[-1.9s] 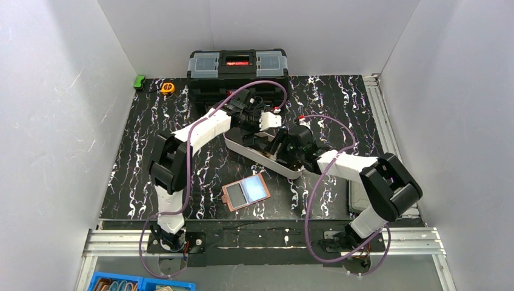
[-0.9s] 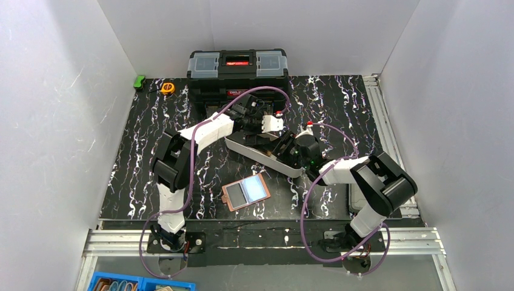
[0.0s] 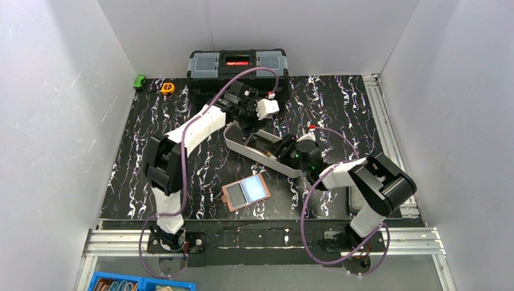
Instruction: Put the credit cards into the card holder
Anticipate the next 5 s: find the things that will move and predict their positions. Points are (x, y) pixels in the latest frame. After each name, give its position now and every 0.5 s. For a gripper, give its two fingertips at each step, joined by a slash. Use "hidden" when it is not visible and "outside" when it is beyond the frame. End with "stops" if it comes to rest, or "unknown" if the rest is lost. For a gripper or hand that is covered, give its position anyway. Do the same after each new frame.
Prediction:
black credit card: (259, 143) (256, 142) (245, 134) (245, 131) (245, 131) (245, 131) (245, 131) (247, 131) hidden (250, 138) (248, 138)
left gripper: (243, 133)/(251, 134) (226, 127)/(233, 127) (223, 129)/(230, 127) (229, 132)/(236, 131) (231, 134)/(239, 133) (233, 134)/(240, 133) (228, 133)/(235, 131) (232, 135)/(239, 134) (228, 133)/(235, 133) (211, 120)/(219, 119) (212, 126)/(219, 124)
right gripper: (270, 151)/(278, 141) (256, 144)/(258, 133) (248, 142)/(249, 132) (246, 142)/(248, 132) (245, 141)/(247, 132) (245, 141)/(247, 132) (249, 143)/(250, 133) (248, 142)/(249, 133) (249, 143)/(250, 133) (249, 143)/(249, 132) (247, 142)/(246, 133)

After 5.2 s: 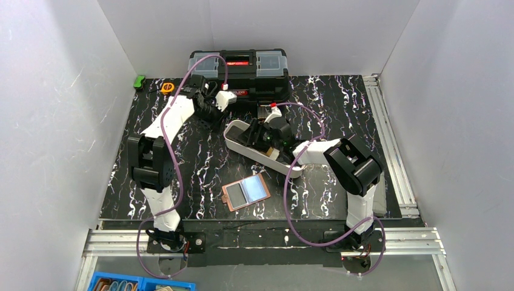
right gripper: (246, 142)/(244, 133) (245, 142)/(243, 133) (243, 140)/(241, 131) (242, 139)/(240, 131) (242, 140)/(240, 132) (245, 142)/(243, 134) (248, 145)/(246, 136) (246, 143)/(244, 135) (248, 143)/(246, 135) (254, 145)/(251, 138) (256, 147)/(254, 139)

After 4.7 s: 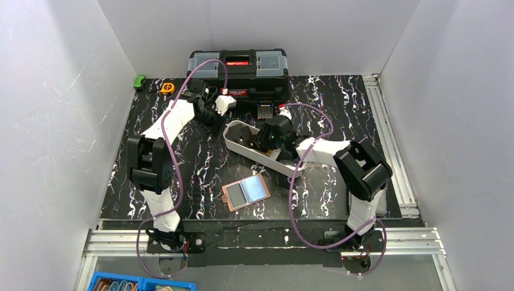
black credit card: (247, 137) (250, 138) (250, 138) (249, 138) (249, 138) (249, 138) (249, 138) (249, 138) (264, 132) (254, 144) (248, 145)
left gripper: (214, 133)/(220, 130) (214, 133)/(220, 130) (213, 133)/(220, 130) (213, 133)/(219, 131) (212, 133)/(219, 131) (211, 133)/(218, 131) (211, 133)/(217, 131) (210, 133)/(217, 131) (209, 130)/(222, 130) (209, 136)/(231, 138) (212, 141)/(239, 145)
right gripper: (256, 146)/(253, 139) (256, 147)/(255, 139) (254, 147)/(252, 139) (252, 147)/(249, 138) (250, 147)/(246, 138) (251, 147)/(247, 138) (252, 147)/(248, 139) (253, 147)/(249, 140) (266, 138)/(264, 134) (261, 146)/(259, 142) (254, 144)/(252, 140)

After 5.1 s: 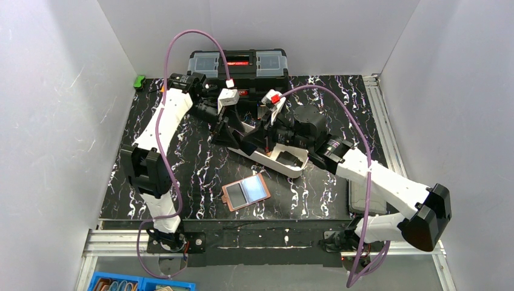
black credit card: (247, 145) (252, 144) (251, 147) (251, 147) (259, 169) (271, 199) (272, 194) (271, 194) (270, 194) (266, 190) (262, 186)
left gripper: (213, 142)/(240, 146) (213, 135)/(242, 142) (214, 140)/(244, 149) (214, 141)/(244, 150) (204, 167)/(228, 174) (202, 203)/(226, 199) (207, 199)/(231, 196) (207, 200)/(232, 198) (208, 200)/(232, 199) (208, 196)/(232, 193) (208, 191)/(231, 187)
right gripper: (252, 144)/(251, 140) (257, 145)/(255, 141) (258, 148)/(256, 144) (258, 148)/(256, 144) (266, 169)/(264, 166) (276, 196)/(274, 193) (279, 192)/(276, 189) (279, 192)/(276, 189) (276, 191)/(273, 188) (271, 189)/(268, 186) (266, 187)/(262, 184)

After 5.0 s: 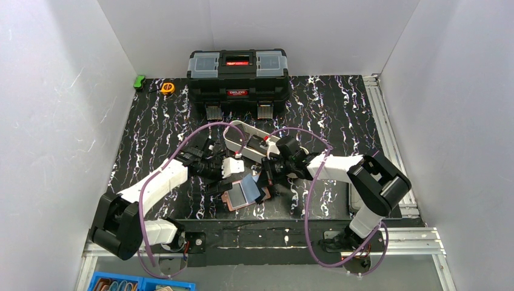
black credit card: (263, 186) (249, 192) (247, 194) (250, 189) (250, 186) (247, 185) (247, 187) (249, 189) stops
left gripper: (208, 191)/(231, 187) (207, 192)/(231, 187) (209, 188)/(232, 181) (213, 191)/(234, 185) (210, 194)/(232, 189) (210, 196)/(231, 192) (213, 200)/(230, 198) (215, 203)/(229, 201) stops
right gripper: (266, 187)/(263, 184) (256, 188)/(253, 185) (255, 189)/(252, 186) (257, 185)/(255, 182) (257, 182)/(254, 178) (254, 181)/(252, 178) (255, 184)/(253, 180) stops

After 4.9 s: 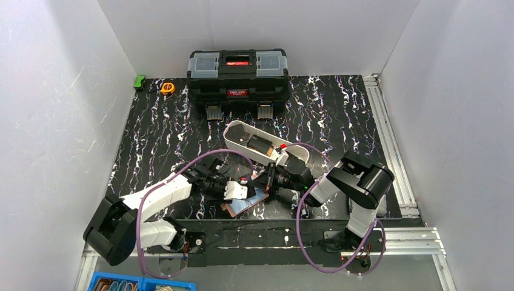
black credit card: (250, 191) (251, 193) (251, 194) (251, 195) (249, 196) (248, 197) (249, 200) (250, 201) (251, 199) (250, 197) (249, 195)

